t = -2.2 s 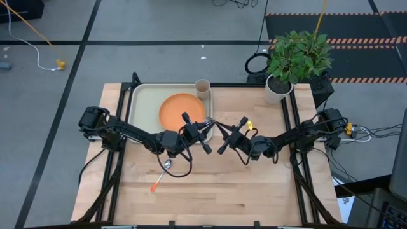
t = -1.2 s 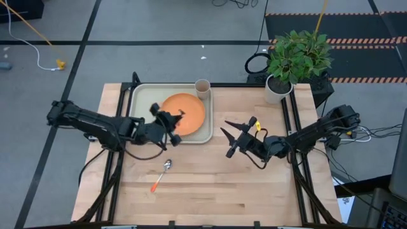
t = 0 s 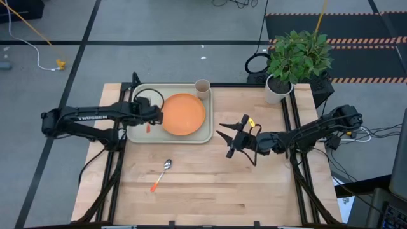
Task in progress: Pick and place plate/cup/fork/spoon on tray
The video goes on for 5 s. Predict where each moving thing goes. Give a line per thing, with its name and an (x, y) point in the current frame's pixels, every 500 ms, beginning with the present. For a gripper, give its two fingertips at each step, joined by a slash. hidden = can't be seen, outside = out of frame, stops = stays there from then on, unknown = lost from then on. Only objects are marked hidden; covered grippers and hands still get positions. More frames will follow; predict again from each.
robot's left gripper: (148, 113)/(149, 113) (151, 111)/(151, 111) (152, 114)/(153, 114) (153, 111)/(154, 111) (154, 110)/(155, 110) (155, 110)/(156, 110) (154, 111)/(155, 111) (155, 110)/(156, 110) (154, 108)/(157, 108) (158, 106)/(161, 106) (169, 123)/(171, 125)

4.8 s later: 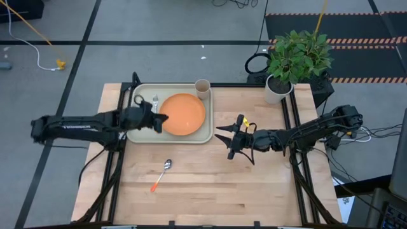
spoon with orange handle: (162, 176) hidden hidden hidden hidden (162, 176) hidden hidden hidden hidden (142, 107)
robot's left gripper: (166, 115)/(168, 116) (174, 137)/(176, 140) (185, 161)/(187, 165) (166, 175)/(170, 178) (161, 174)/(166, 177) (162, 168)/(166, 172) (165, 171)/(165, 172) (165, 161)/(165, 162) (159, 139)/(159, 139) (148, 115)/(149, 115) (142, 100)/(142, 101)
robot's right gripper: (215, 133)/(216, 127) (215, 136)/(217, 130) (219, 148)/(220, 142) (225, 162)/(225, 156) (228, 168)/(227, 161) (228, 167)/(227, 161) (227, 166)/(226, 159) (224, 155)/(224, 149) (222, 143)/(222, 137) (220, 133)/(221, 127) (220, 128)/(221, 123)

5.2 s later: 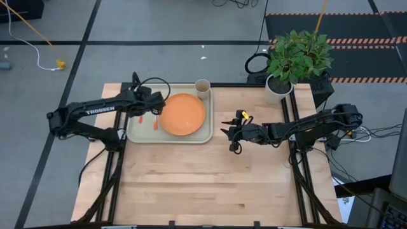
robot's left gripper: (145, 102)/(145, 102) (148, 105)/(148, 106) (146, 108)/(146, 108) (145, 106)/(147, 107) (157, 100)/(159, 101) (172, 121)/(172, 121) (173, 135)/(173, 136) (170, 137)/(170, 137) (167, 137)/(167, 138) (165, 135)/(165, 135) (165, 133)/(165, 134)
robot's right gripper: (220, 128)/(221, 123) (220, 128)/(221, 122) (220, 128)/(221, 122) (220, 128)/(221, 122) (220, 127)/(221, 122) (227, 126)/(227, 125) (238, 133)/(238, 133) (248, 133)/(248, 133) (253, 131)/(253, 131) stops

